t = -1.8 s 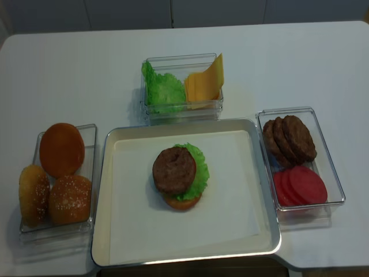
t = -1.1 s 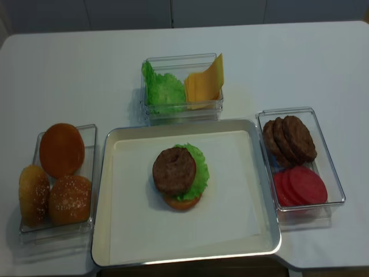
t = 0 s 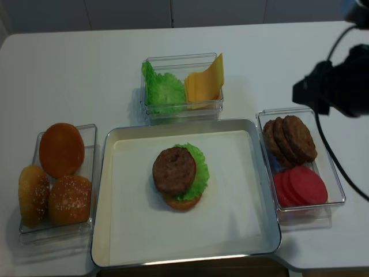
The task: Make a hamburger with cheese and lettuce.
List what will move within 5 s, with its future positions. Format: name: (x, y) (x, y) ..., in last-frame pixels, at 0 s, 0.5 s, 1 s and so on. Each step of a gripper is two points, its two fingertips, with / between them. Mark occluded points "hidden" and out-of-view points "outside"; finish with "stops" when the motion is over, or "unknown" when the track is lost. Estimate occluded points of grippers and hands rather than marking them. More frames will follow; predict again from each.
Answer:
black robot gripper: (293, 99)/(296, 102) (263, 69)/(267, 69) (247, 69)/(255, 71) (231, 70)/(243, 73) (214, 71)/(231, 74) (214, 69)/(230, 72) (215, 71)/(229, 73) (213, 75)/(226, 78) (214, 76)/(224, 78) (216, 77)/(223, 78) (217, 78)/(221, 77)

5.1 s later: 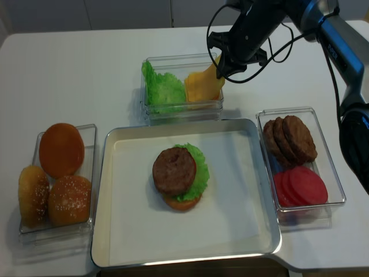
black robot gripper: (218, 78)/(221, 77) (218, 79)/(221, 78) (218, 70)/(221, 70) (218, 72)/(223, 72) (218, 73)/(226, 74) (218, 75)/(227, 76) (217, 76)/(226, 78) (216, 78)/(225, 79) (218, 78)/(223, 79) (220, 78)/(222, 77) (219, 71)/(222, 71)

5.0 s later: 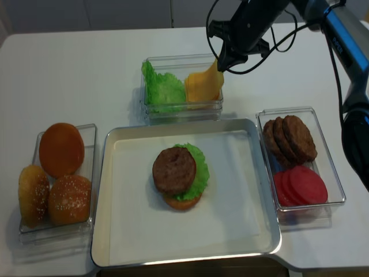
black robot gripper: (219, 71)/(222, 71) (221, 66)/(229, 67) (220, 71)/(228, 73) (218, 77)/(227, 79) (217, 80)/(226, 81) (215, 81)/(225, 83) (215, 83)/(225, 84) (216, 85)/(223, 87) (217, 85)/(221, 86) stops

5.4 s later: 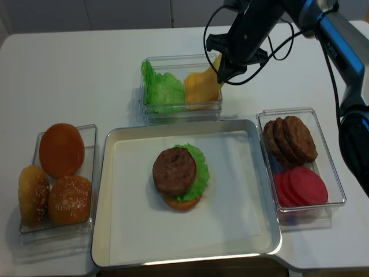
yellow cheese slice: (211, 80) (212, 79) (212, 79) (212, 80) (212, 81) (212, 81) (212, 81) (214, 79) (215, 76) (216, 74) (216, 66)
black robot gripper: (219, 83)/(221, 82) (220, 74)/(223, 72) (216, 64)/(228, 65) (213, 55)/(233, 59) (214, 57)/(232, 60) (215, 62)/(229, 63) (216, 67)/(227, 66) (218, 66)/(225, 65) (219, 65)/(223, 65) (220, 64)/(223, 63) (218, 59)/(221, 58)

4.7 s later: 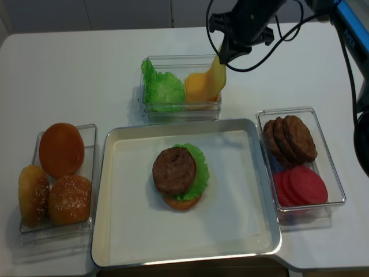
yellow cheese slice: (216, 73) (216, 62) (213, 59) (211, 53) (201, 40) (182, 34) (187, 58) (181, 98) (171, 126) (164, 142) (162, 150)
black robot gripper: (221, 64)/(224, 63) (216, 56)/(219, 55) (213, 54)/(216, 54) (211, 46)/(215, 45) (200, 35)/(204, 34) (184, 21)/(188, 21) (189, 50)/(193, 49) (183, 91)/(186, 90) (174, 118)/(177, 117) (165, 134)/(168, 133) (160, 145)/(163, 143)

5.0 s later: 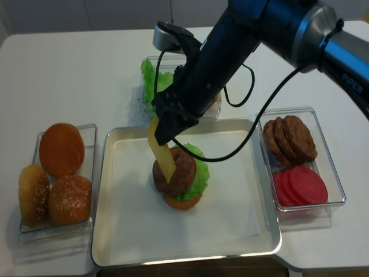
yellow cheese slice: (161, 151) (157, 152) (154, 153) (156, 152) (159, 153) (164, 155) (168, 155) (174, 156) (176, 157) (177, 159) (179, 163)
black robot gripper: (159, 145)/(163, 144) (156, 145)/(159, 144) (153, 145)/(157, 144) (156, 145)/(159, 143) (159, 145)/(162, 144) (167, 146)/(170, 144) (173, 146)/(176, 144) (179, 145)/(182, 144) (179, 146)/(182, 145) (181, 148)/(184, 146) (180, 150)/(187, 146)

